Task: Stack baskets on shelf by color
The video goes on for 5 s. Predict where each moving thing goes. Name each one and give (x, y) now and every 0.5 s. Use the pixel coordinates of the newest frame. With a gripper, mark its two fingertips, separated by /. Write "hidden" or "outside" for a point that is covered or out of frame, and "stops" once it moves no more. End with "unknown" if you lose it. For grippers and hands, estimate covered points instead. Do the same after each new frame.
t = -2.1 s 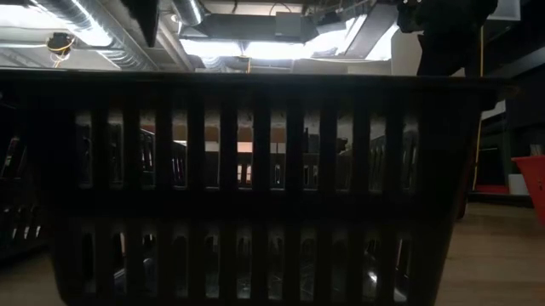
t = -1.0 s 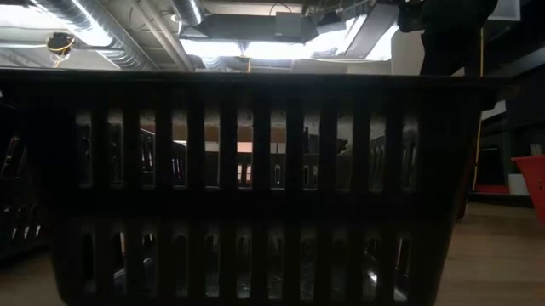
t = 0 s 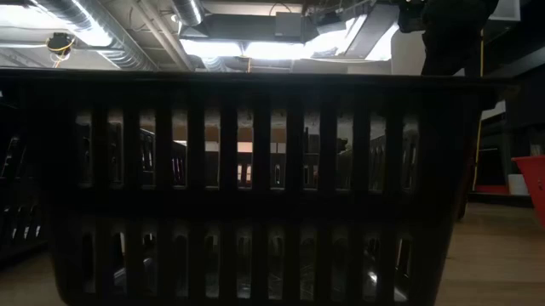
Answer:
red slotted basket: hidden hidden hidden hidden (162, 4) (145, 48) (131, 52) (146, 69) (150, 77) hidden hidden
left gripper: outside (75, 14)/(83, 10) outside outside outside (149, 47)/(152, 41) (139, 51)/(142, 45) (151, 70)/(154, 64) (156, 82)/(159, 76) (156, 94)/(161, 89) (157, 85)/(161, 81)
right gripper: (422, 103)/(430, 105) (421, 103)/(429, 104) (418, 101)/(427, 103) (415, 100)/(424, 102) stops

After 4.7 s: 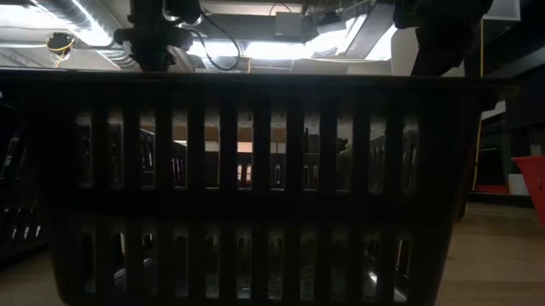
red slotted basket: (538, 189) (538, 189) (538, 189) (538, 189) (537, 189) hidden (392, 15) (317, 10) (239, 42) (192, 101) (166, 139)
left gripper: (157, 99)/(161, 94) (157, 76)/(161, 73) (136, 65)/(140, 62) (121, 47)/(126, 45) (116, 38)/(121, 35) (116, 35)/(121, 32) (115, 33)/(120, 30) (101, 54)/(106, 51) (87, 65)/(100, 61) (79, 59)/(103, 52) (74, 57)/(103, 49)
right gripper: (411, 99)/(420, 100) (411, 99)/(420, 100) (484, 101)/(500, 103) outside outside outside outside outside outside (187, 123)/(194, 126) (178, 136)/(186, 139)

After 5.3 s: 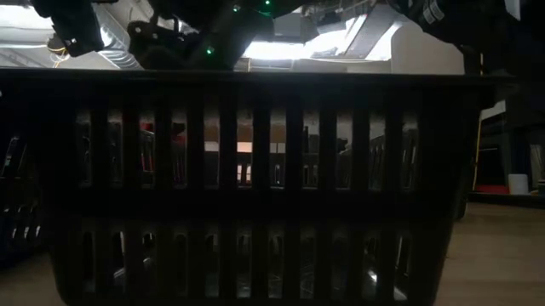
red slotted basket: (158, 155) (159, 159) (160, 162) (160, 164) (160, 164) (160, 164) (160, 164) (160, 164) (160, 164) (159, 141) (157, 104)
left gripper: (72, 57)/(101, 49) (73, 57)/(102, 51) (74, 57)/(103, 53) (74, 57)/(105, 55) (82, 66)/(114, 64) (124, 107)/(150, 104) (139, 120)/(165, 118) (149, 142)/(172, 139) (153, 160)/(166, 155) (153, 141)/(159, 136) (152, 105)/(157, 99)
right gripper: (169, 149)/(177, 151) (210, 138)/(226, 141) (252, 128)/(274, 130) (327, 127)/(352, 129) (418, 132)/(443, 134) (485, 132)/(508, 134) (501, 129)/(524, 131) (505, 125)/(527, 127) (504, 121)/(525, 123) stops

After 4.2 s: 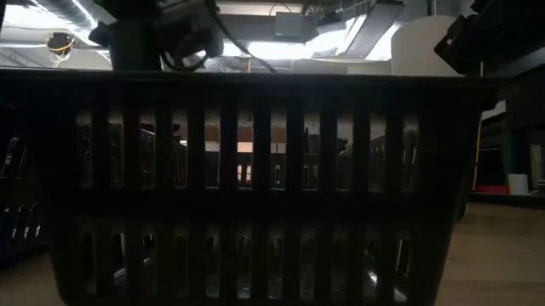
red slotted basket: (160, 164) (158, 126) (157, 89) (155, 51) (150, 63) (146, 73) (146, 75) stops
left gripper: (153, 163)/(160, 158) (152, 127)/(158, 121) (152, 90)/(156, 84) (151, 54)/(154, 48) (146, 65)/(149, 59) (143, 75)/(146, 69) (145, 77)/(148, 71) (146, 71)/(150, 67) (152, 59)/(157, 56) (148, 71)/(152, 68) (148, 74)/(152, 71)

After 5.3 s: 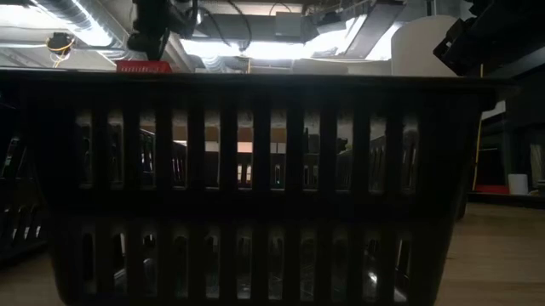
left gripper: (153, 67)/(158, 65) (149, 79)/(153, 77) (144, 92)/(148, 89) (177, 99)/(181, 97) (182, 110)/(186, 108) (181, 111)/(185, 108) (183, 103)/(187, 100) (160, 75)/(165, 73) (127, 46)/(131, 44) (97, 64)/(104, 61) (64, 115)/(75, 113)
right gripper: (501, 119)/(522, 122) (501, 119)/(522, 122) (501, 119)/(522, 122) (501, 119)/(522, 122) (501, 119)/(522, 122) (501, 119)/(522, 122) (501, 119)/(522, 122) (479, 116)/(499, 120) (441, 115)/(459, 120) (425, 115)/(442, 121) (424, 115)/(441, 121)

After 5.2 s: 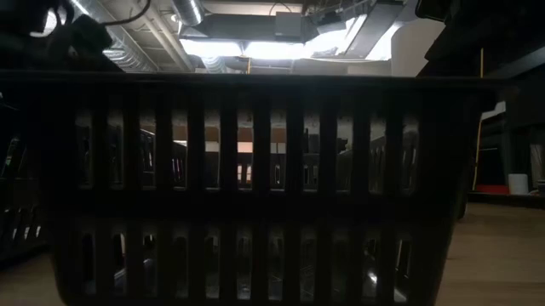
black slotted basket: (427, 189) (427, 189) (427, 189) (427, 189) (432, 187) (436, 186) (406, 166) (326, 118) (246, 70) (201, 53) (208, 74)
right gripper: (424, 115)/(441, 121) (421, 115)/(438, 121) (396, 115)/(417, 121) (387, 115)/(413, 119) (399, 138)/(418, 141) (410, 161)/(423, 163) (387, 157)/(396, 159) (313, 114)/(320, 116) (238, 70)/(245, 73) (194, 56)/(200, 59) (203, 80)/(209, 83)

